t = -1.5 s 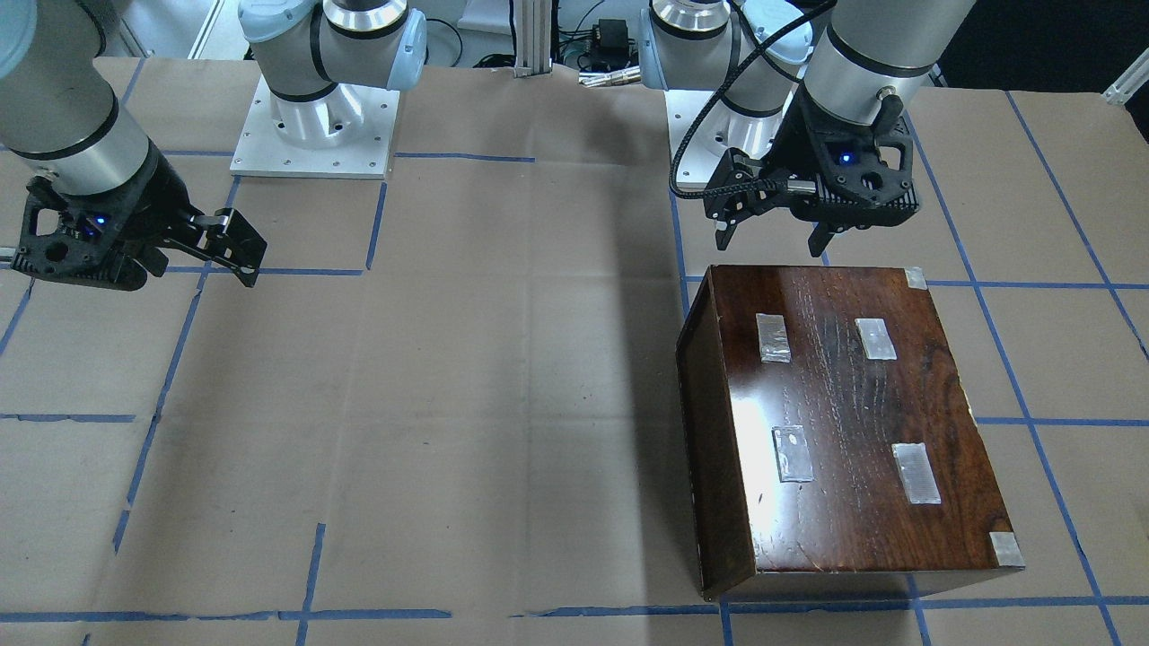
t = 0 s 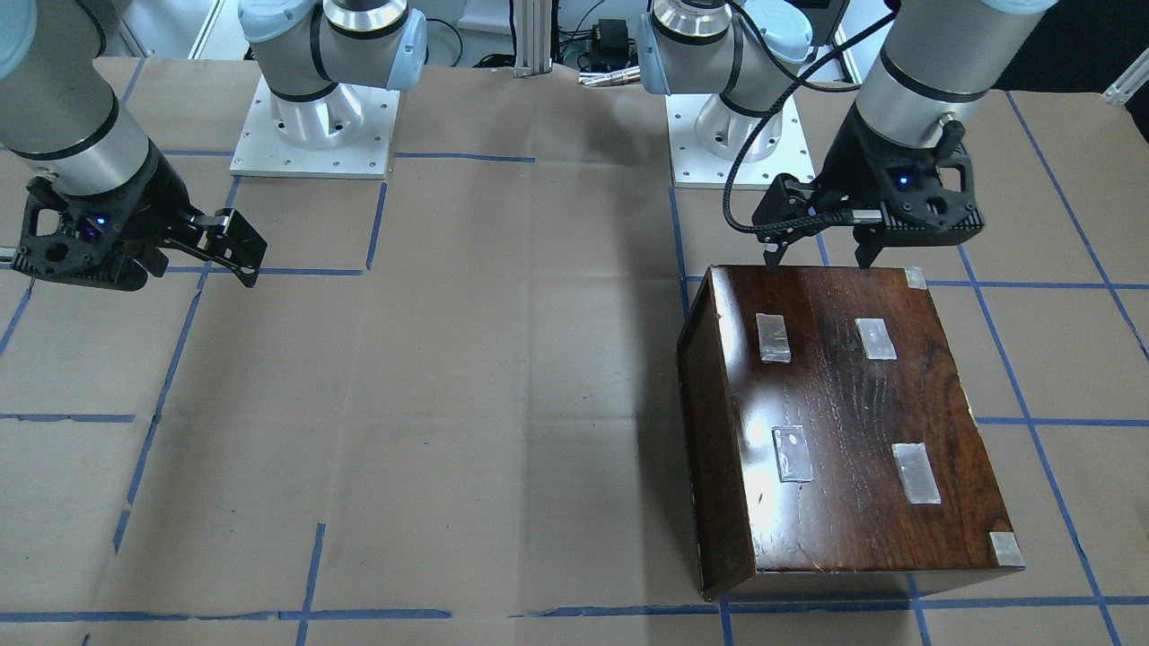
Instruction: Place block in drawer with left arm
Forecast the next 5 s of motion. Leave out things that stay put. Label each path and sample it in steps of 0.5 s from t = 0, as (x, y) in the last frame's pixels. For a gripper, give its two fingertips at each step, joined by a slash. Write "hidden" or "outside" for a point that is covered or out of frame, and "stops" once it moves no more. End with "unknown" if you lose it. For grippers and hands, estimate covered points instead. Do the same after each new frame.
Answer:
robot's left gripper: (854, 264)/(771, 265) (952, 296)/(873, 303) (1055, 332)/(980, 339) (1107, 371)/(1034, 376) (1104, 383)/(1045, 381) (1066, 401)/(1014, 397) (1029, 422)/(978, 417) (1011, 432)/(962, 426) (1000, 438)/(953, 431) (1006, 439)/(958, 432) (1029, 436)/(980, 429)

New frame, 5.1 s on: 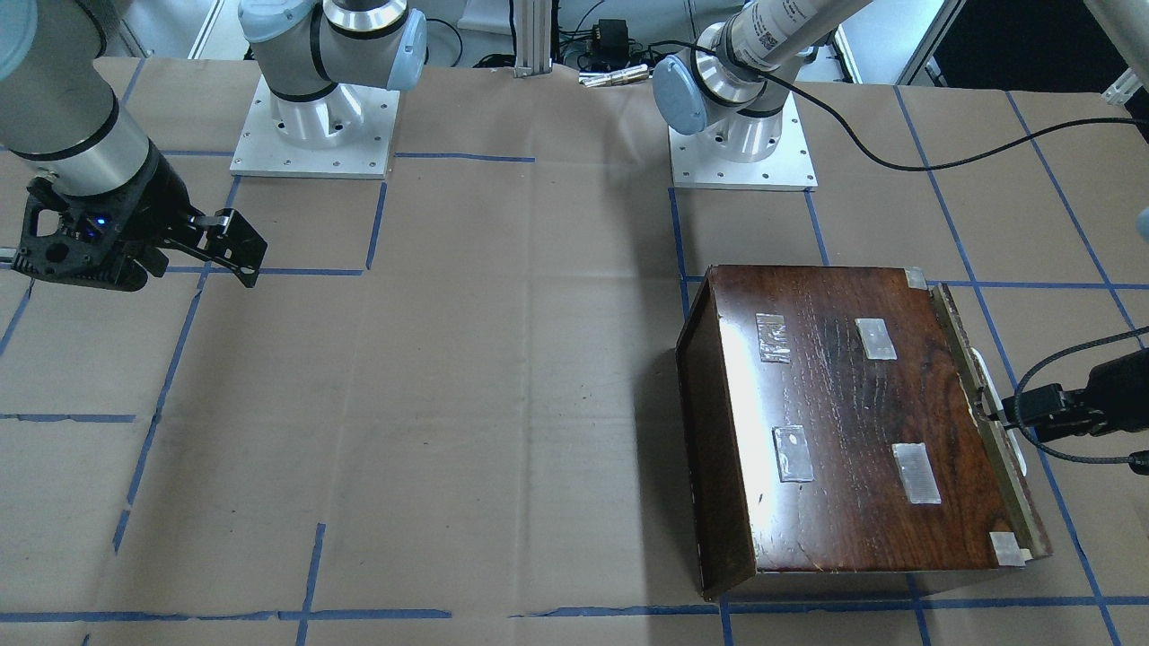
light wooden drawer: (892, 424) (917, 424) (942, 424) (964, 424) stops
robot's left gripper: (1036, 434)/(987, 427) (1073, 426)/(1023, 418) (1101, 415)/(1050, 406) (1131, 406)/(1077, 398) outside/(1109, 392) outside outside outside outside outside outside

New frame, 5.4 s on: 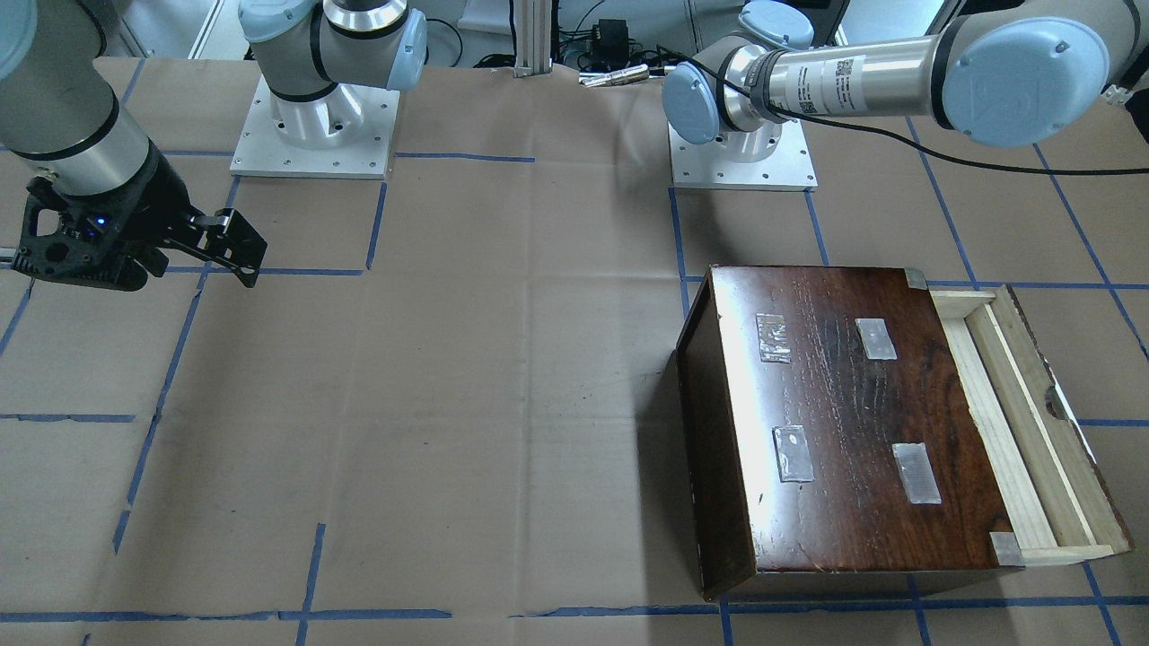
yellow block: hidden hidden hidden (1012, 349) (991, 343) (988, 349) (988, 355) (983, 359) (975, 363) stops
robot's left gripper: outside outside (1118, 374)/(1082, 374) (1024, 350)/(985, 353) (1006, 346)/(967, 348) (1001, 356)/(963, 358) (998, 363)/(961, 364) (1031, 361)/(964, 363) (1054, 338)/(982, 342) (1003, 299)/(929, 309) (889, 275)/(812, 287)

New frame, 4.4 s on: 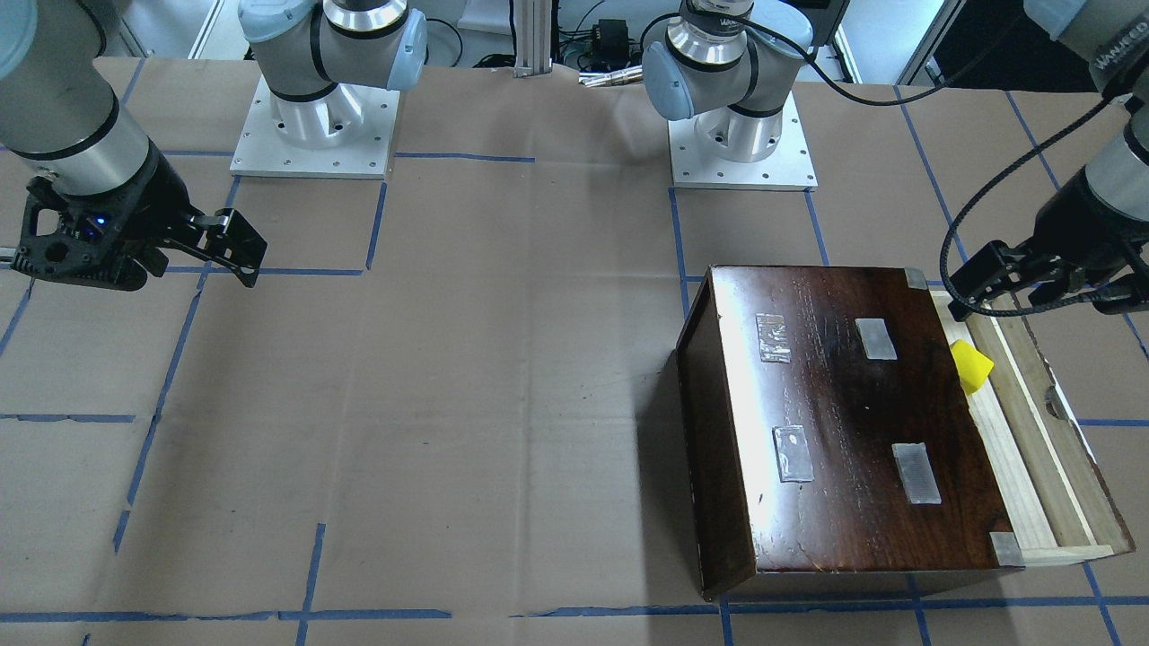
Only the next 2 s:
robot's left gripper: (1027, 308)/(954, 316) (921, 281)/(844, 294) (831, 260)/(752, 270) (810, 246)/(727, 246) (807, 246)/(724, 241)

